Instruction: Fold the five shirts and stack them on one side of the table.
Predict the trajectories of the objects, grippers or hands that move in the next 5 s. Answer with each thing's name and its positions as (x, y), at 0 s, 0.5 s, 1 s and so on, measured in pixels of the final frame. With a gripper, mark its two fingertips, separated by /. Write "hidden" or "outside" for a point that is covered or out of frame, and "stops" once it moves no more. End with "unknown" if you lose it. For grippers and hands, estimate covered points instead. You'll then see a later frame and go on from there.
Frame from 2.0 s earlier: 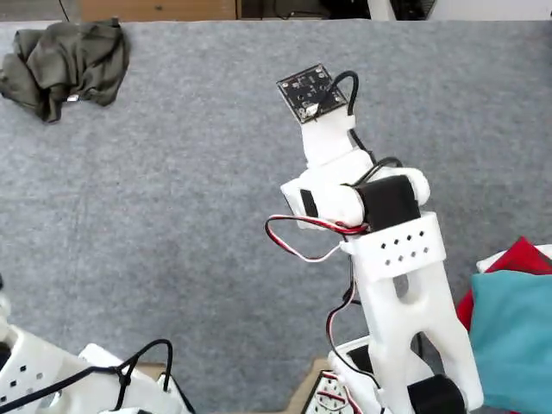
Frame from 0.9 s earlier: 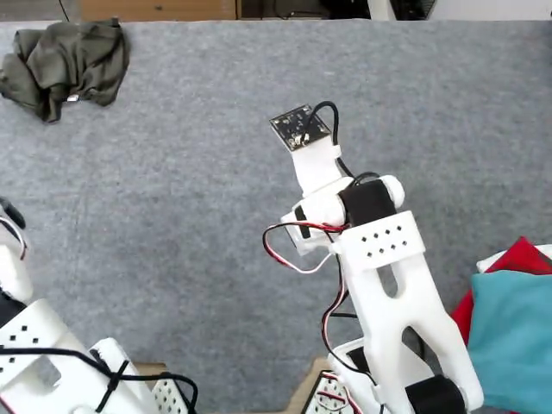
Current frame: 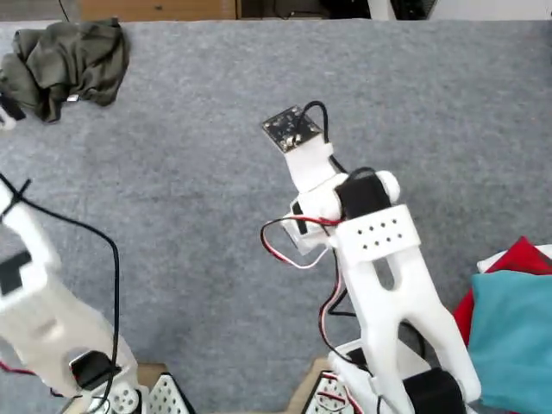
dark olive T-shirt: (68, 67) (68, 67) (68, 67) (68, 67) (68, 67) (69, 68) (71, 69) (73, 70) (109, 111) (166, 178) (198, 218)
left gripper: (23, 116)/(2, 135) (49, 97)/(28, 117) (63, 92)/(45, 112) (61, 92)/(44, 109) (60, 91)/(46, 104) (63, 90)/(52, 99) (65, 88)/(56, 95) (67, 86)/(60, 92) (102, 119)/(96, 125) (159, 175)/(151, 182) (182, 210)/(160, 208)
right gripper: (326, 235)/(312, 241) (318, 225)/(304, 230) (315, 218)/(301, 223) (315, 218)/(301, 223) (315, 220)/(302, 225) (316, 221)/(302, 226) (315, 221)/(301, 226) (315, 220)/(301, 225) (351, 217)/(337, 221) (412, 213)/(398, 213) (440, 211)/(425, 210)

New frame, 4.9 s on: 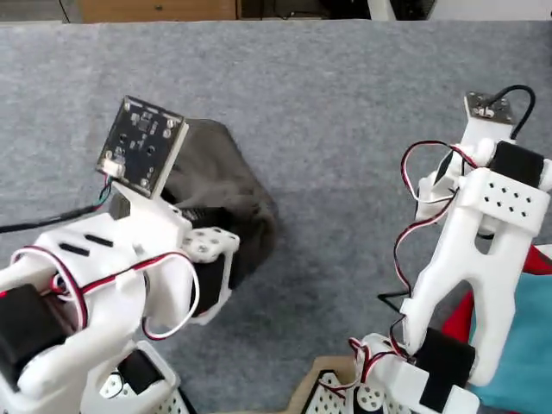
dark olive T-shirt: (197, 216) (201, 229) (202, 231) (202, 231) (202, 231) (202, 231) (198, 233) (182, 236) (159, 239) (142, 245) (127, 264)
left gripper: (185, 210)/(171, 210) (166, 210)/(119, 199) (106, 239)/(65, 250) (101, 258)/(62, 275) (107, 266)/(73, 286) (111, 266)/(83, 286) (95, 254)/(82, 265) (58, 234)/(53, 242) (21, 215)/(15, 224) (2, 214)/(0, 223) (6, 249)/(0, 256)
right gripper: (445, 210)/(430, 210) (421, 211)/(405, 211) (317, 236)/(303, 242) (261, 280)/(248, 289) (251, 288)/(238, 297) (250, 287)/(237, 297) (252, 283)/(238, 294) (249, 277)/(231, 291) (233, 277)/(210, 295) (227, 263)/(204, 281) (242, 212)/(225, 223)

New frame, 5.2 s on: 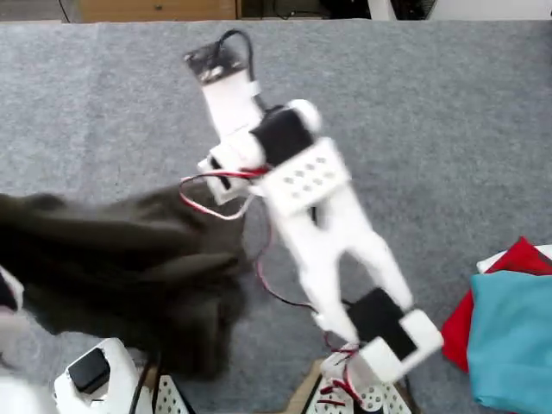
dark olive T-shirt: (121, 272) (142, 261) (163, 250) (179, 241) (179, 241) (179, 242) (179, 243) (179, 244) (184, 240) (197, 228) (233, 220)
left gripper: (7, 263)/(0, 269) (108, 224)/(101, 230) (208, 185)/(202, 191) (286, 152)/(276, 160) (271, 143)/(239, 157) outside outside outside outside (33, 254)/(3, 278) (127, 210)/(84, 229)
right gripper: (248, 191)/(233, 200) (313, 186)/(296, 192) (377, 181)/(359, 183) (419, 178)/(400, 178) (373, 182)/(353, 185) (303, 196)/(285, 200) (232, 210)/(217, 215) (161, 223)/(149, 230) (188, 200)/(182, 205) (245, 146)/(238, 149) (354, 169)/(346, 171)

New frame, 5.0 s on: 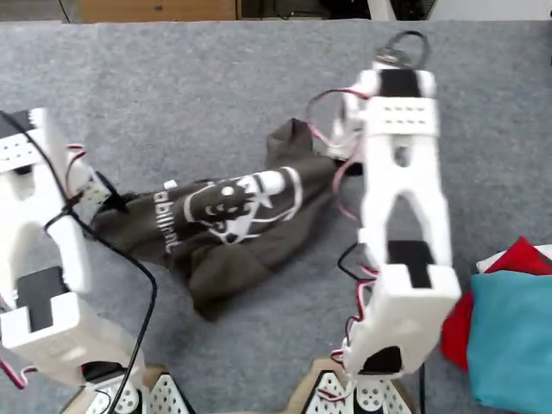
dark olive T-shirt: (233, 220) (251, 222) (258, 223) (256, 224) (255, 224) (254, 224) stops
left gripper: (127, 210)/(84, 229) (135, 179)/(90, 203) (142, 229)/(108, 245) (133, 222)/(98, 238) (124, 215)/(89, 231) (118, 213)/(85, 230) (127, 224)/(101, 246) (130, 222)/(104, 243) (136, 228)/(108, 245) (142, 238)/(116, 253) (131, 238)/(116, 246)
right gripper: (354, 169)/(346, 171) (375, 225)/(367, 228) (379, 229)/(371, 232) (384, 204)/(371, 207) (389, 179)/(371, 182) (391, 155)/(369, 158) (383, 141)/(359, 143) (378, 148)/(353, 150) (373, 159)/(349, 161) (373, 159)/(349, 161) (369, 158)/(346, 160)

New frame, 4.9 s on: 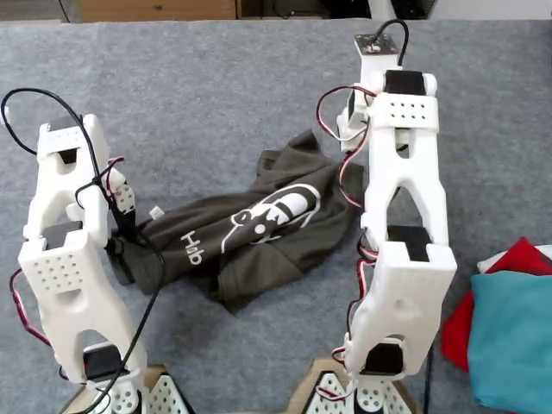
dark olive T-shirt: (250, 224) (249, 225) (247, 225) (241, 216) (219, 170) (209, 132) (239, 181) (237, 210) (219, 166) (222, 163) (227, 180)
left gripper: (132, 239)/(116, 248) (129, 233)/(116, 241) (125, 228)/(116, 235) (116, 207)/(109, 214) (83, 125)/(77, 131) (39, 70)/(35, 76) (3, 60)/(0, 67) (31, 89)/(24, 95) (53, 77)/(46, 83) (72, 92)/(65, 99) (78, 131)/(71, 138)
right gripper: (373, 159)/(349, 161) (350, 154)/(332, 157) (327, 149)/(314, 152) (313, 132)/(305, 134) (337, 61)/(328, 64) (351, 19)/(342, 22) outside (412, 5)/(402, 9) (385, 13)/(376, 17) (366, 38)/(357, 42) (365, 71)/(357, 74)

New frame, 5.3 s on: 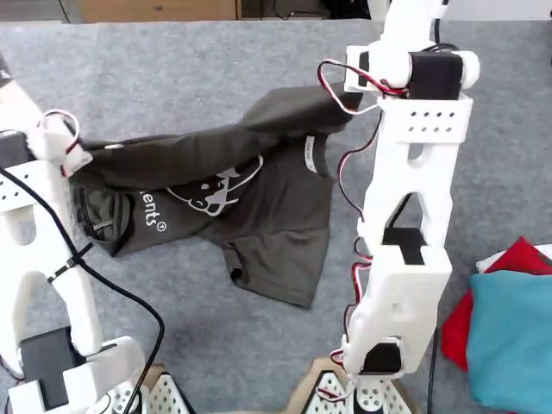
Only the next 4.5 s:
dark olive T-shirt: (230, 190) (231, 202) (231, 207) (231, 207) (231, 207) (231, 207) (231, 207) (231, 207) (233, 205) (236, 203)
left gripper: (81, 154)/(75, 161) (101, 178)/(75, 194) (110, 189)/(74, 210) (110, 190)/(75, 212) stops
right gripper: (365, 91)/(356, 93) (364, 138)/(343, 141) (360, 165)/(333, 168) (358, 174)/(332, 176) (361, 174)/(336, 177) (354, 178)/(331, 181) (345, 183)/(327, 185) (334, 185)/(325, 187) (340, 176)/(332, 178) (346, 166)/(338, 168)

